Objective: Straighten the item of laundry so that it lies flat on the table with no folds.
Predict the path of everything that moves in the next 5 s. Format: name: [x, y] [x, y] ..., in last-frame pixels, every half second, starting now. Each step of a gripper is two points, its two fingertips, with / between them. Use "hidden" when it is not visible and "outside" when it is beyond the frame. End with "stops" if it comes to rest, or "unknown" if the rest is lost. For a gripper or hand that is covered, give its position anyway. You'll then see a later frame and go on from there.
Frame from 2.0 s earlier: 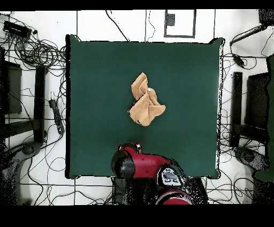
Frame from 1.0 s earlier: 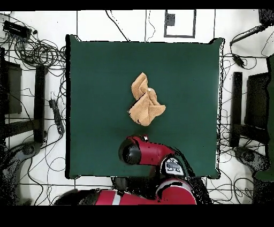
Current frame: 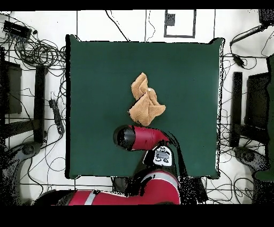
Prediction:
gripper: [133, 135]/[141, 135] [129, 129]/[138, 129] [131, 117]/[140, 117] [132, 106]/[140, 106] [128, 103]/[136, 103] [127, 102]/[132, 103] [128, 103]/[128, 103] [127, 102]/[135, 103] [127, 104]/[135, 105] [124, 106]/[132, 107] [122, 102]/[132, 104]

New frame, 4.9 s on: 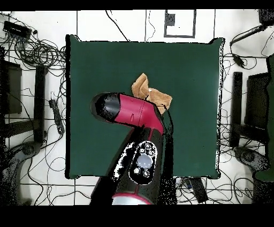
gripper: [121, 103]/[130, 105] [133, 106]/[142, 107] [140, 111]/[149, 113] [145, 107]/[154, 109] [139, 112]/[148, 115] [129, 118]/[138, 120] [137, 114]/[146, 117] [142, 111]/[151, 113] [137, 105]/[145, 107] [132, 99]/[141, 101] [133, 110]/[141, 111]

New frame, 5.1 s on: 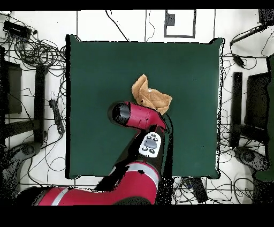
gripper: [133, 109]/[141, 111] [133, 109]/[141, 111] [138, 110]/[138, 110] [133, 116]/[133, 116] [126, 127]/[133, 130] [129, 130]/[136, 133] [130, 128]/[137, 131] [131, 125]/[139, 128] [133, 110]/[141, 114] [132, 110]/[139, 114] [134, 112]/[134, 112]

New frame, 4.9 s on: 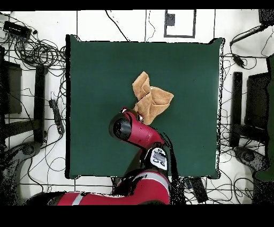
tan towel: [149, 101] [144, 103] [127, 116] [121, 121] stops
gripper: [134, 112]/[137, 113] [130, 113]/[130, 113] [105, 125]/[105, 125] [97, 128]/[97, 129] [104, 118]/[111, 123] [103, 125]/[110, 130] [109, 121]/[115, 126] [109, 109]/[117, 115] [123, 98]/[131, 104] [137, 95]/[145, 101] [134, 96]/[142, 101]

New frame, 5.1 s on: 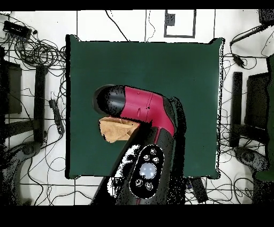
gripper: [133, 95]/[141, 101] [131, 95]/[139, 100] [130, 94]/[138, 100] [130, 94]/[138, 99] [131, 93]/[139, 99] [130, 93]/[138, 99] [129, 93]/[137, 99] [130, 87]/[138, 93] [133, 79]/[141, 84] [132, 79]/[141, 84] [130, 80]/[139, 85]

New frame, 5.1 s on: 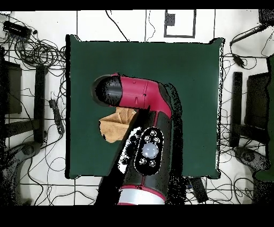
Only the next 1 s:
gripper: [129, 81]/[138, 85] [123, 92]/[132, 96] [123, 100]/[131, 104]

